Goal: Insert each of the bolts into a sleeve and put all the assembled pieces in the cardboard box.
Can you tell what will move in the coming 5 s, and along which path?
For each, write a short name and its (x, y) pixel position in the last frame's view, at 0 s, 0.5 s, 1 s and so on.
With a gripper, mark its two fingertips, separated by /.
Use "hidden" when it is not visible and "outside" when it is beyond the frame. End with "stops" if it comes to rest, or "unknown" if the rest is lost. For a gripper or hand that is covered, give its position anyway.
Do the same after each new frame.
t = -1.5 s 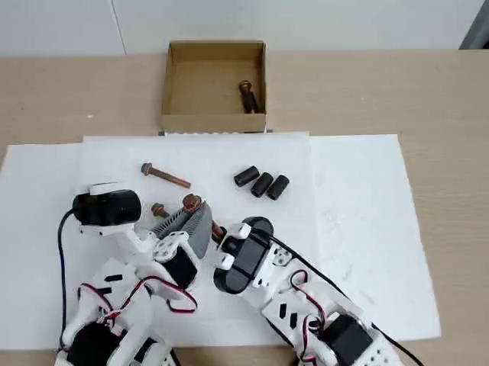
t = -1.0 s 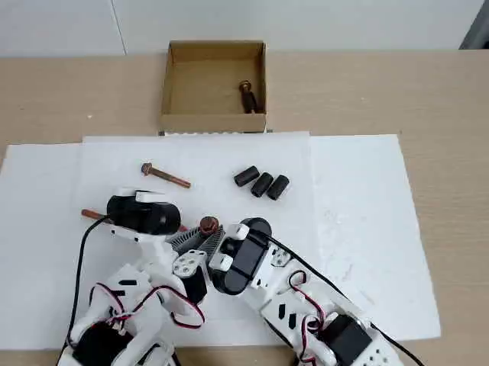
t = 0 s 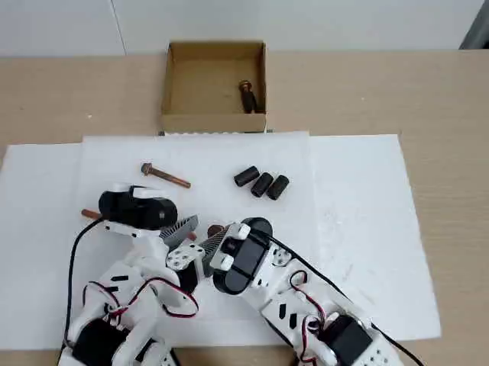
copper bolt: (226, 242) (257, 229) (288, 215) (288, 152) (258, 86) (241, 77) (226, 92) (216, 101) stops
black sleeve: (226, 242) (257, 230) (289, 217) (289, 155) (258, 88) (241, 78) (225, 92) (215, 100) stops
left gripper: (196, 217)/(230, 226) (171, 215)/(196, 221) (145, 213)/(162, 216) (137, 211)/(154, 206) stops
right gripper: (220, 247)/(234, 236) (250, 232)/(265, 225) (279, 217)/(297, 215) (279, 160)/(298, 156) (251, 94)/(267, 88) (235, 84)/(251, 77) (232, 88)/(254, 78) (233, 93)/(259, 81) (248, 135)/(271, 127) (252, 167)/(275, 165) (255, 176)/(279, 173)

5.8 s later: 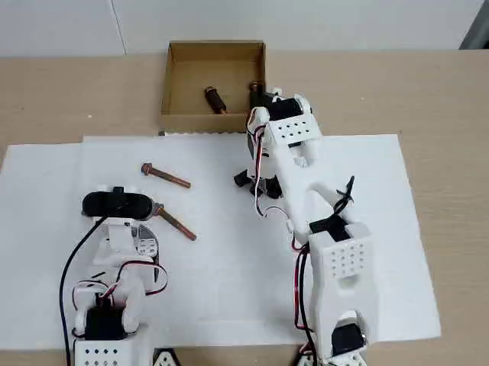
copper bolt: (173, 222) (173, 222) (173, 222) (173, 222) (173, 222) (173, 222) (173, 222) (173, 222) (173, 222) (176, 210) (178, 198)
black sleeve: (278, 187) (277, 186) (277, 186) hidden hidden hidden hidden hidden (336, 217) (338, 218) (340, 218)
left gripper: (137, 211)/(155, 205) (137, 211)/(155, 205) (137, 211)/(155, 205) (135, 210)/(153, 204) (125, 204)/(143, 199) (117, 202)/(135, 199) (118, 211)/(134, 213) (136, 211)/(141, 222) (159, 204)/(151, 221) (163, 194)/(164, 203) (167, 183)/(176, 184)
right gripper: (261, 190)/(287, 184) (264, 189)/(286, 184) (266, 180)/(285, 176) (273, 155)/(292, 154) (301, 201)/(319, 203) (318, 222)/(336, 226) (327, 223)/(345, 227) (327, 223)/(345, 226) (327, 221)/(345, 225) (329, 221)/(347, 224) (331, 220)/(349, 224)

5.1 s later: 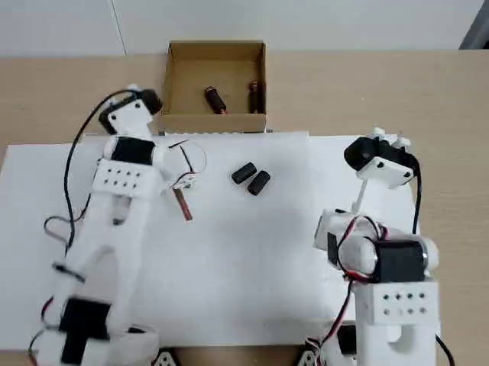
copper bolt: (179, 196) (174, 186) (172, 184) (179, 193) (195, 201) (207, 210) (216, 221) (223, 230) (226, 235) (232, 236) (263, 221)
black sleeve: (341, 218) (341, 226) (321, 227) (269, 230) (237, 235) (229, 237) (229, 238) (230, 239) (230, 239) (232, 236) (263, 221)
left gripper: (167, 181)/(179, 181) (162, 165)/(178, 163) (161, 175)/(176, 173) (164, 183)/(180, 179) (177, 189)/(192, 184) (189, 197)/(205, 192) (199, 209)/(216, 205) (208, 218)/(225, 215) (206, 217)/(232, 218) (200, 207)/(223, 209) (167, 200)/(182, 201)
right gripper: (332, 220)/(350, 223) (329, 229)/(350, 232) (310, 227)/(330, 227) (261, 235)/(278, 226) (232, 243)/(246, 231) (224, 244)/(237, 233) (223, 244)/(237, 233) (223, 245)/(237, 233) (223, 245)/(237, 234) (226, 243)/(240, 232) (256, 228)/(271, 217)

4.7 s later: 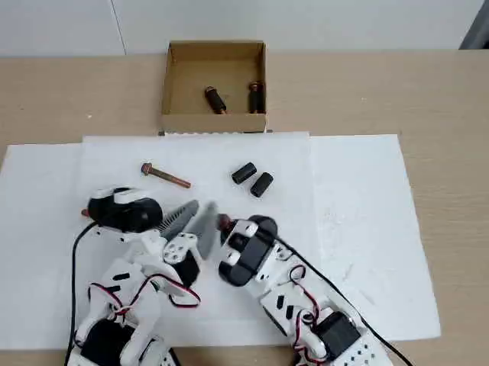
copper bolt: (235, 235) (281, 211) (283, 182) (285, 154) (270, 128) (250, 103) (234, 83) (237, 88) (241, 94) (243, 98) (243, 98)
black sleeve: (235, 235) (281, 211) (283, 183) (285, 156) (270, 130) (250, 104) (234, 84) (237, 89) (241, 94) (243, 98) (243, 98)
left gripper: (196, 201)/(214, 203) (147, 200)/(160, 199) (147, 202)/(161, 200) stops
right gripper: (228, 242)/(242, 230) (274, 218)/(290, 209) (275, 191)/(292, 183) (276, 163)/(295, 158) (261, 137)/(279, 131) (241, 110)/(259, 104) (228, 93)/(245, 86) (237, 110)/(255, 104) (245, 127)/(265, 122) (252, 145)/(274, 142) (249, 166)/(273, 168)

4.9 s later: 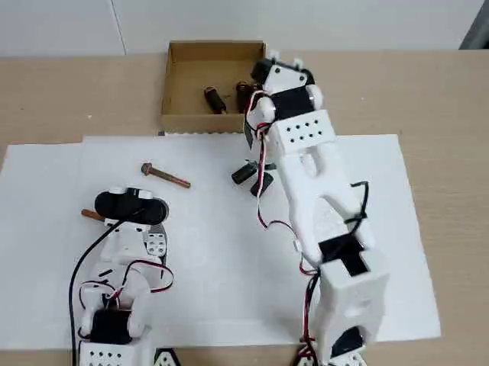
black sleeve: (261, 185) (261, 185) (261, 185) (259, 185) (260, 185) (251, 159) hidden hidden (329, 237) stops
left gripper: (148, 205)/(163, 202) (148, 205)/(163, 202) (148, 205)/(163, 202) (148, 205)/(163, 202) (148, 205)/(163, 202) (161, 209)/(176, 210) (153, 207)/(168, 207) (144, 206)/(160, 206) (132, 211)/(148, 211) (116, 191)/(134, 189) (121, 172)/(133, 175)
right gripper: (249, 164)/(274, 165) (247, 176)/(270, 176) (246, 178)/(269, 177) (247, 186)/(267, 181) (250, 185)/(268, 181) (241, 156)/(260, 155) (270, 129)/(289, 129) (307, 192)/(326, 194) (322, 230)/(339, 234) (321, 239)/(338, 243) (320, 238)/(338, 242)

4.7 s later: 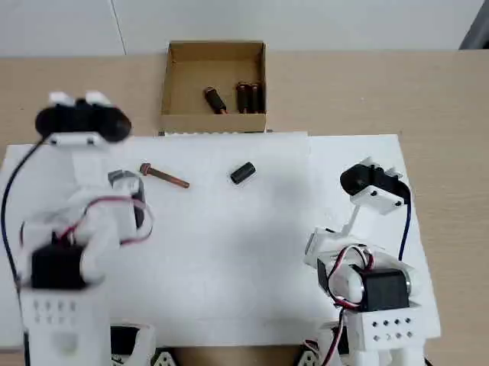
copper bolt: (164, 175) (164, 175) (164, 175) (163, 177) (162, 180) (161, 183) (169, 176) (184, 161) (199, 185) (199, 192) (198, 190)
black sleeve: (329, 237) (329, 235) (328, 233) (328, 232) (327, 230) (327, 229) (328, 229) (329, 230) (330, 232) (307, 230) (277, 229)
left gripper: (109, 175)/(128, 172) (128, 170)/(135, 177) (147, 166)/(142, 181) (155, 166)/(145, 183) (155, 168)/(145, 182) (156, 171)/(145, 182) (163, 162)/(160, 169) (175, 146)/(185, 147) (190, 165)/(205, 164) (189, 173)/(205, 171) (187, 177)/(203, 175)
right gripper: (321, 239)/(338, 243) (320, 238)/(338, 241) (319, 236)/(337, 239) (318, 234)/(337, 238) (318, 233)/(337, 237) (317, 232)/(336, 235) (317, 231)/(337, 235) (318, 232)/(338, 235) (317, 230)/(339, 233) (296, 229)/(316, 229) (267, 231)/(286, 225)

